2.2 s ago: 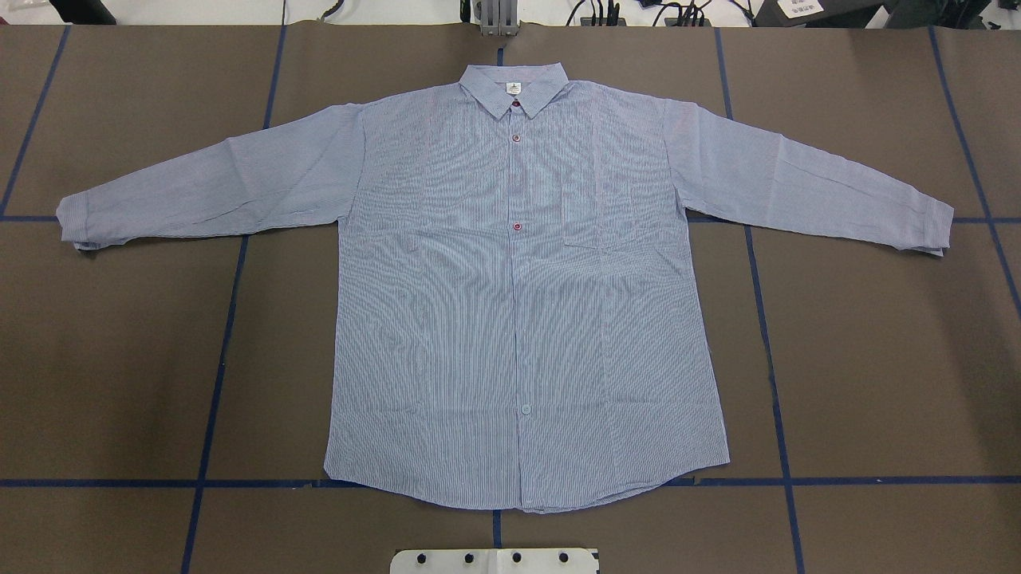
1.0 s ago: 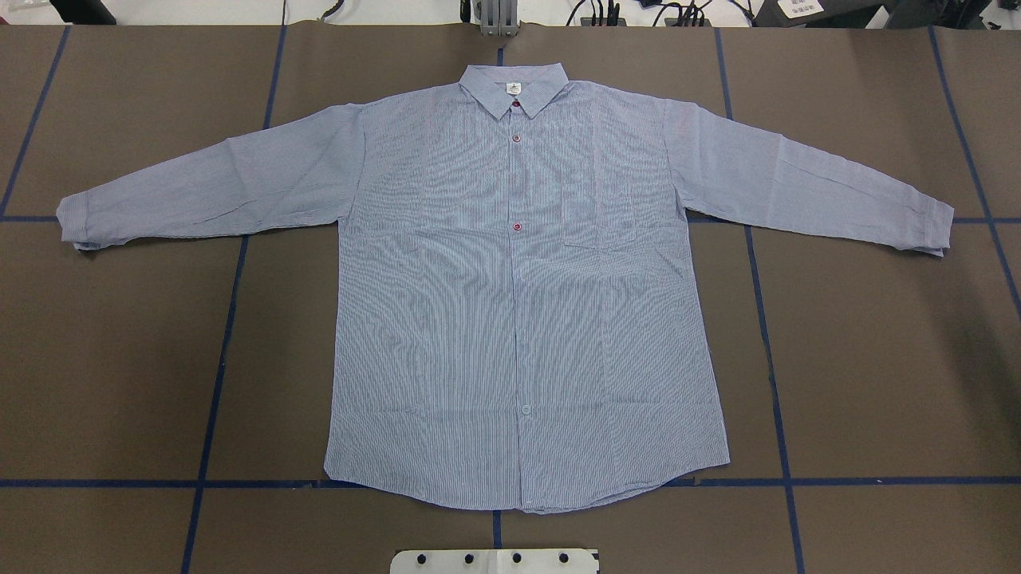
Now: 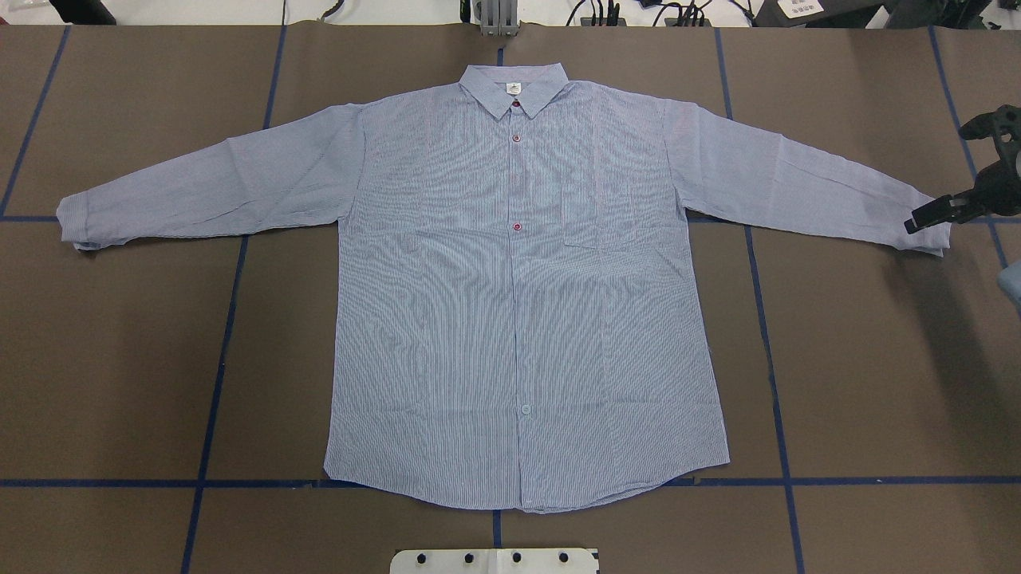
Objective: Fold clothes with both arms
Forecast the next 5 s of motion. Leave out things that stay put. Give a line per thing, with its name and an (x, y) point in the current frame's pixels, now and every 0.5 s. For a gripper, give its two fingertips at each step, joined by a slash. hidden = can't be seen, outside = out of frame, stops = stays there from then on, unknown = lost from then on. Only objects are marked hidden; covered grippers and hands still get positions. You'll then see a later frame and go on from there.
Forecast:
blue striped shirt: (512, 277) (512, 277) (512, 277) (515, 278) (517, 278) (516, 277) (509, 277) (501, 279) (492, 283) stops
robot's right gripper: (909, 229)/(956, 219) (916, 236)/(964, 228) (922, 242)/(964, 235) (927, 242)/(954, 238) (938, 225)/(940, 224) (920, 176)/(921, 176) (832, 97)/(833, 96) (675, 67)/(677, 67) (569, 80)/(571, 79) (517, 115)/(519, 115) (459, 142)/(475, 135)

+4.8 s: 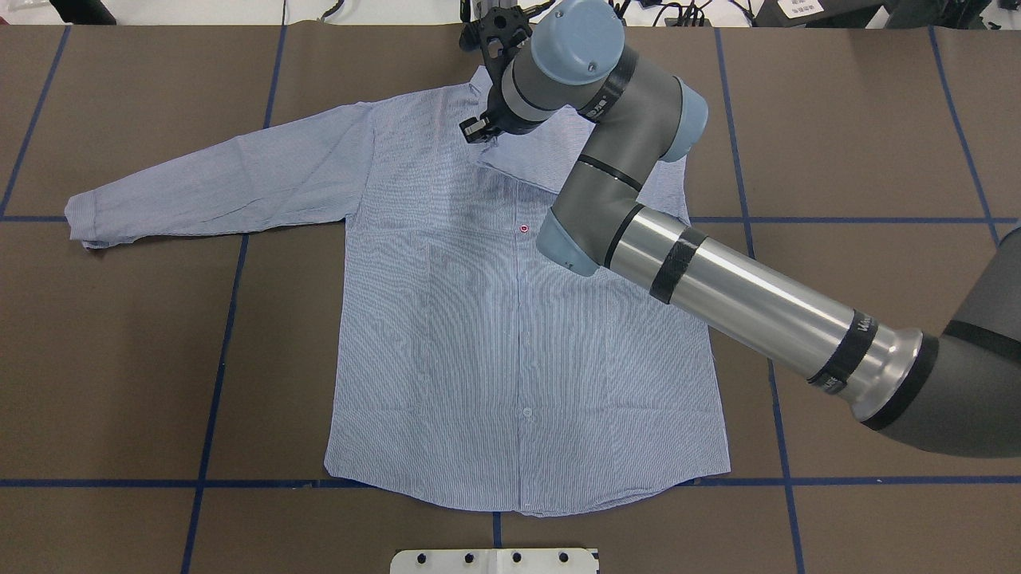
robot's right gripper: (485, 134)/(487, 133) (412, 156)/(455, 136) (420, 158)/(474, 139) (460, 144)/(514, 143) (479, 156)/(531, 158) (462, 154)/(514, 156) (451, 161)/(503, 163) (440, 161)/(492, 162) (411, 148)/(465, 149) (339, 148)/(398, 149) (315, 139)/(380, 141)

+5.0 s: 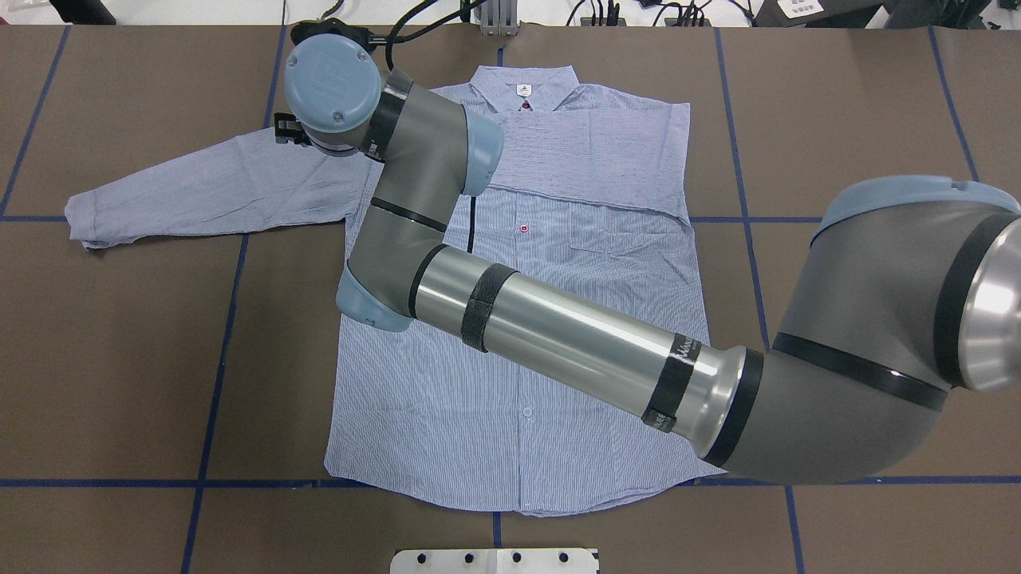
robot's left gripper: outside outside outside/(41, 168) (21, 190)/(76, 184) (56, 206)/(103, 203) (62, 211)/(104, 208) (60, 210)/(100, 208) (57, 207)/(93, 205) (51, 203)/(85, 201) stops
robot's right gripper: (312, 139)/(377, 141) (405, 134)/(472, 133) (536, 134)/(608, 127) (630, 150)/(702, 137) stops

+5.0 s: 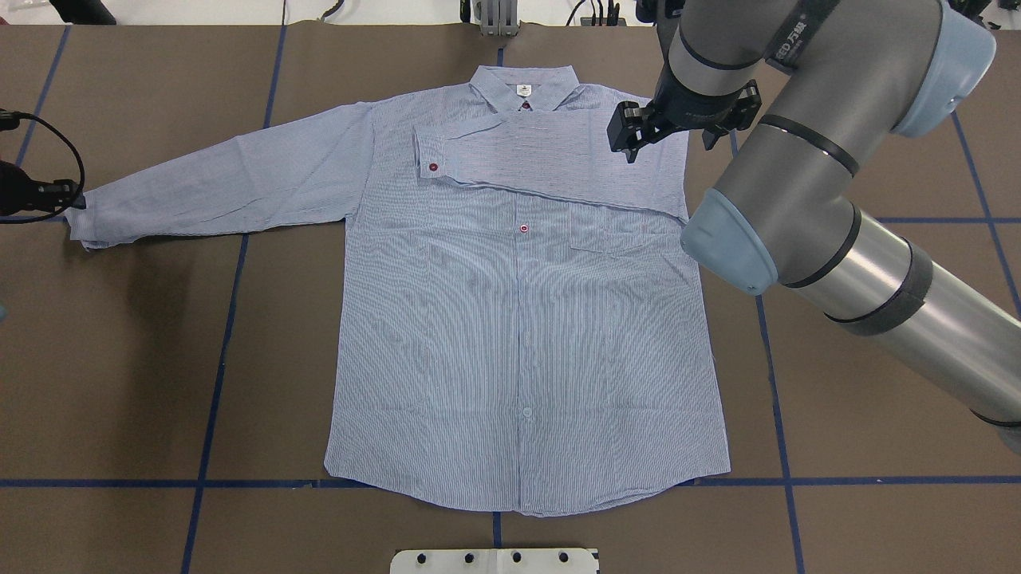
robot's left gripper: (53, 206)/(82, 204) (54, 208)/(80, 206) (56, 209)/(80, 207) (59, 209)/(80, 207) (60, 209)/(81, 207) (63, 209)/(80, 207) (66, 208)/(79, 207) (72, 207)/(75, 207) (74, 184)/(75, 184) (57, 110)/(58, 110) (148, 20)/(148, 19)
robot's right gripper: (631, 156)/(702, 144) (631, 157)/(702, 144) (634, 159)/(704, 146) (637, 161)/(707, 148) (639, 162)/(709, 149) (639, 162)/(709, 149) (640, 161)/(710, 148) (643, 162)/(713, 149) (643, 161)/(714, 148) (669, 170)/(740, 158) (737, 179)/(810, 169)

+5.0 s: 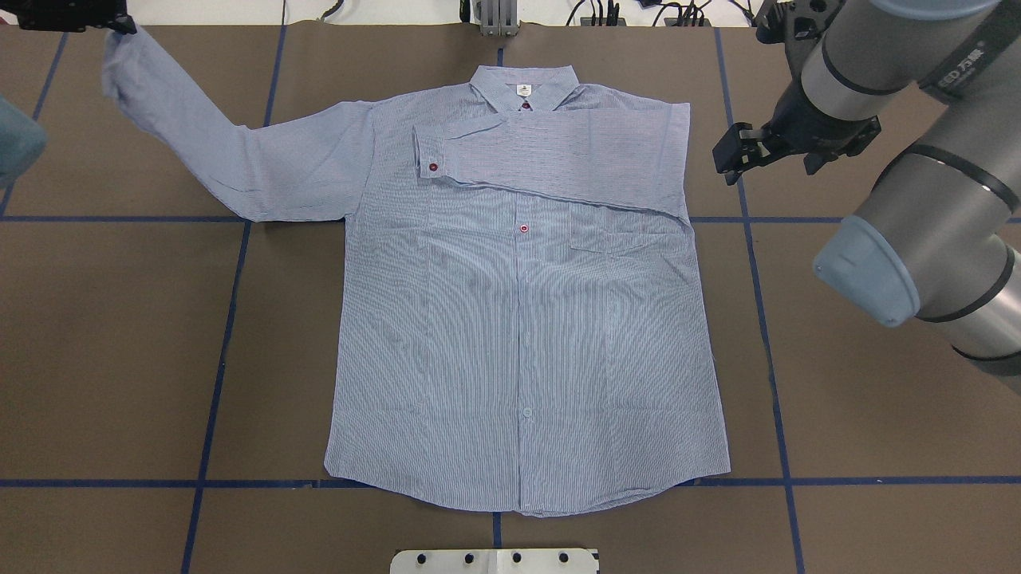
blue striped shirt: (493, 282) (504, 286) (517, 291) (524, 294) stops
robot's left gripper: (137, 24)/(137, 24) (325, 27)/(326, 26) (458, 7)/(459, 7) outside (540, 19)/(540, 18) (566, 85)/(566, 84) (596, 172)/(597, 172) (623, 197)/(645, 179) (528, 144)/(571, 108) (412, 61)/(457, 31) (354, 56)/(399, 31)
robot's right gripper: (733, 179)/(806, 169) (793, 184)/(865, 171) (806, 186)/(877, 174) (810, 188)/(881, 176) (813, 189)/(884, 177) (814, 190)/(885, 179) (814, 190)/(885, 179) (813, 188)/(884, 177) (807, 182)/(877, 170) (800, 176)/(869, 164) (791, 173)/(860, 164)

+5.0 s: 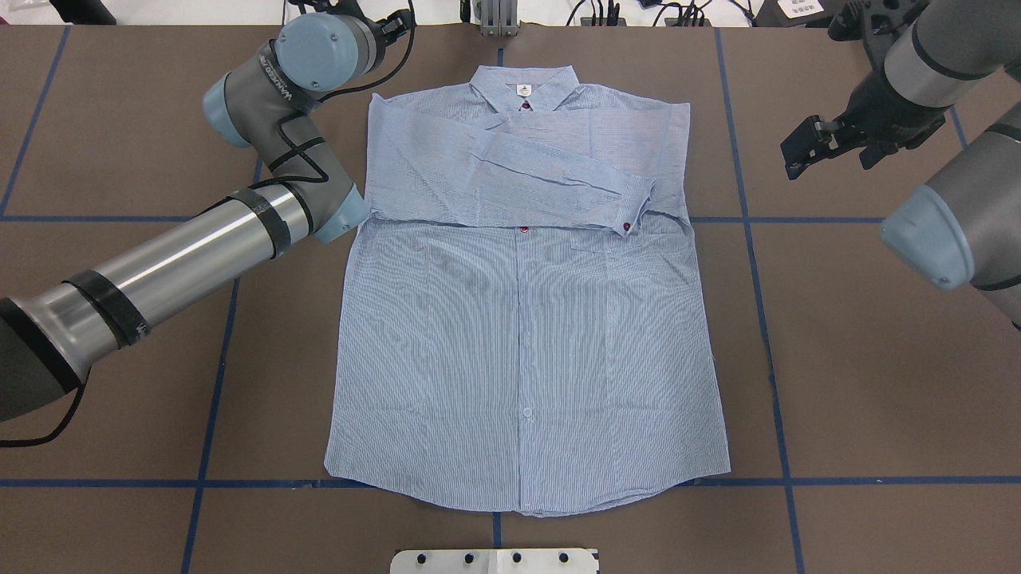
blue striped shirt: (526, 298) (526, 298) (526, 298) (526, 298) (526, 298) (522, 294) (513, 287) (506, 281) stops
robot's left gripper: (357, 54)/(402, 29) (362, 98)/(404, 80) (362, 105)/(400, 90) (357, 94)/(388, 82) (360, 97)/(388, 86) (371, 101)/(386, 95) (361, 85)/(361, 85) (350, 81)/(352, 80) (334, 59)/(365, 47) (306, 107)/(356, 87) (268, 151)/(320, 132)
robot's right gripper: (791, 173)/(860, 163) (789, 175)/(858, 166) (788, 174)/(855, 165) (787, 174)/(855, 166) (789, 175)/(856, 167) (789, 176)/(856, 168) (789, 175)/(856, 167) (788, 174)/(855, 166) (784, 179)/(850, 172) (749, 233)/(809, 234) (712, 318)/(771, 319)

